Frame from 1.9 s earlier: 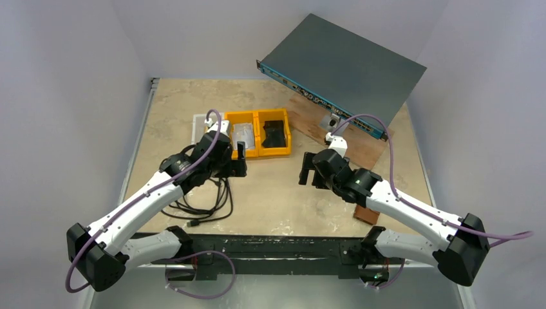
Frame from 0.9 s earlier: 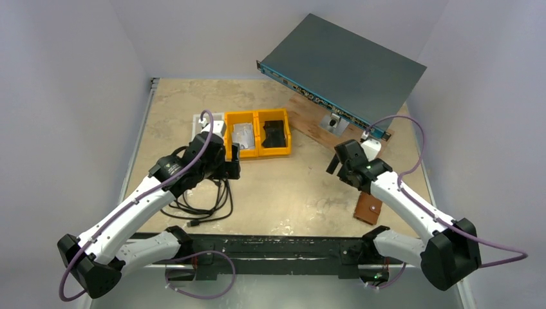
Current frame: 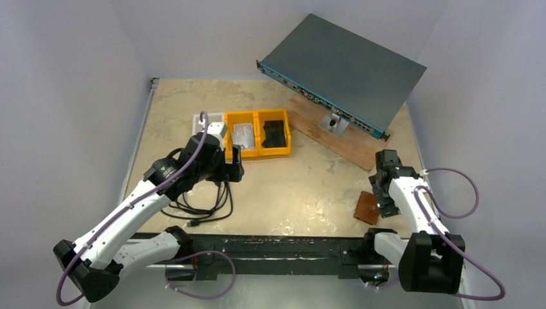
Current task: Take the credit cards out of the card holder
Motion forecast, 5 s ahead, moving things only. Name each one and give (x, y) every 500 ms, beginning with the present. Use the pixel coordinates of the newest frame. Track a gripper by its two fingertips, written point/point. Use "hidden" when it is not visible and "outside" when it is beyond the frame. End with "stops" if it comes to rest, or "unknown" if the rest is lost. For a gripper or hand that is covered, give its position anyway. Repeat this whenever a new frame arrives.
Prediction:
brown leather card holder: (368, 207) (360, 207) (329, 211) (300, 216) (296, 218) (296, 218) (292, 215) (287, 211) (279, 202) stops
robot's left gripper: (217, 169)/(243, 171) (216, 169)/(242, 171) (217, 170)/(244, 171) (223, 179)/(249, 180) (235, 199)/(258, 199) (241, 212)/(262, 209) (241, 217)/(261, 212) (241, 217)/(262, 213) (243, 212)/(262, 209) (241, 207)/(257, 203) (242, 209)/(257, 205)
robot's right gripper: (377, 189)/(386, 214) (374, 195)/(379, 210) (335, 192)/(340, 203) (298, 191)/(307, 204) (306, 192)/(315, 195) (300, 209)/(308, 207) (294, 216)/(303, 214) (290, 207)/(291, 207) (281, 200)/(282, 200) (277, 195)/(284, 194) (282, 195)/(286, 194)

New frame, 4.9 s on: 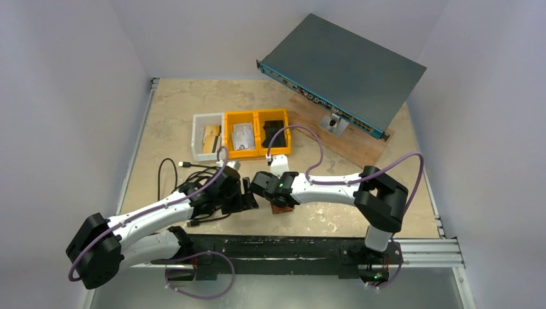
brown leather card holder: (281, 199) (276, 199) (273, 203) (270, 206) (270, 206) (270, 206) (270, 206) (270, 206) (270, 206) (270, 206) hidden
robot's left gripper: (242, 209)/(257, 205) (247, 208)/(259, 205) (268, 197)/(268, 197) (267, 201)/(268, 200) (264, 200)/(265, 200) stops
robot's right gripper: (282, 195)/(287, 194) (278, 196)/(279, 196) (274, 204)/(275, 204) (275, 202)/(277, 202) (279, 198)/(283, 198) (268, 201)/(275, 200) (273, 201)/(274, 201) (274, 200)/(276, 200) (284, 200)/(285, 199) (268, 206)/(276, 204) (272, 203)/(278, 202)

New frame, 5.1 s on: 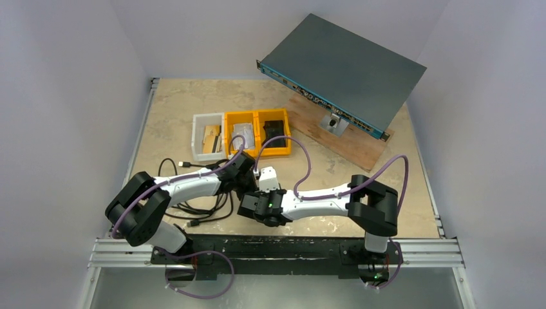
robot's left gripper: (261, 199)/(262, 199) (262, 199)/(262, 198) (262, 198)/(262, 198) (261, 198)/(261, 198) (271, 196)/(271, 196) stops
robot's right gripper: (272, 202)/(279, 201) (276, 199)/(277, 199) (277, 198)/(279, 198) (276, 199)/(277, 200) (279, 199)/(279, 199) (290, 192)/(291, 192) (275, 195)/(283, 194) (276, 192)/(283, 191) (278, 196)/(284, 195) (282, 195)/(283, 194) (289, 195)/(291, 195)

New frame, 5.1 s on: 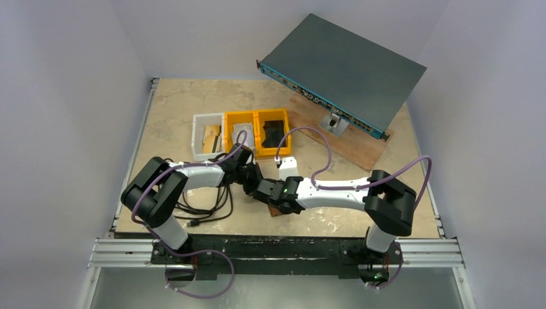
brown leather card holder: (278, 200) (263, 198) (258, 198) (258, 198) (263, 195) (265, 198) (268, 202) (271, 204) stops
robot's left gripper: (269, 196)/(270, 196) (255, 194)/(257, 194) (242, 193)/(245, 192) (237, 195)/(240, 194) (236, 197)/(239, 196) (238, 194)/(242, 193) (241, 200)/(243, 199) (252, 199)/(253, 199) (258, 203)/(259, 203) (267, 198)/(267, 198) (251, 207)/(251, 207)
robot's right gripper: (293, 195)/(295, 195) (292, 187)/(293, 187) (270, 192)/(281, 190) (268, 186)/(275, 184) (274, 184)/(276, 184) (276, 186)/(277, 186) (281, 195)/(282, 195) (299, 207)/(300, 207) (299, 199)/(300, 199) stops

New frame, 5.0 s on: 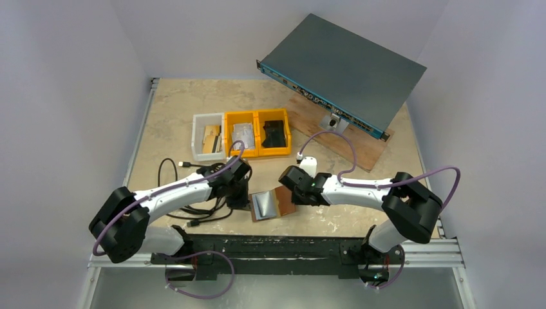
robot's left gripper: (250, 209)/(250, 208) (254, 211)/(255, 211) (259, 207)/(260, 207) (260, 206)/(261, 206) (262, 205)/(262, 205) (262, 205)/(262, 205) (261, 205)/(262, 205) (264, 198)/(265, 198) (255, 198)/(256, 197) stops
robot's right gripper: (297, 198)/(298, 198) (295, 201)/(296, 201) (294, 201)/(296, 201) (291, 202)/(302, 202) (272, 193)/(280, 193) (265, 202)/(269, 202) (282, 198)/(288, 199) (273, 203)/(279, 204) (268, 203)/(274, 206) stops

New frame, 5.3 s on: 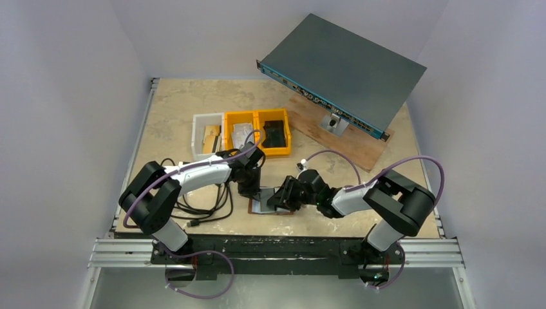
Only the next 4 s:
dark credit card: (268, 200) (269, 199) (271, 199) (274, 199) (272, 199) (273, 199) (274, 199) (276, 200) (283, 198)
robot's right gripper: (268, 201)/(273, 204) (275, 202)/(277, 204) (277, 203)/(277, 203) (281, 202)/(283, 203) (278, 201)/(279, 202) (281, 202)/(281, 203) (281, 202)/(282, 203) (282, 202)/(283, 203) (287, 202)/(288, 203)

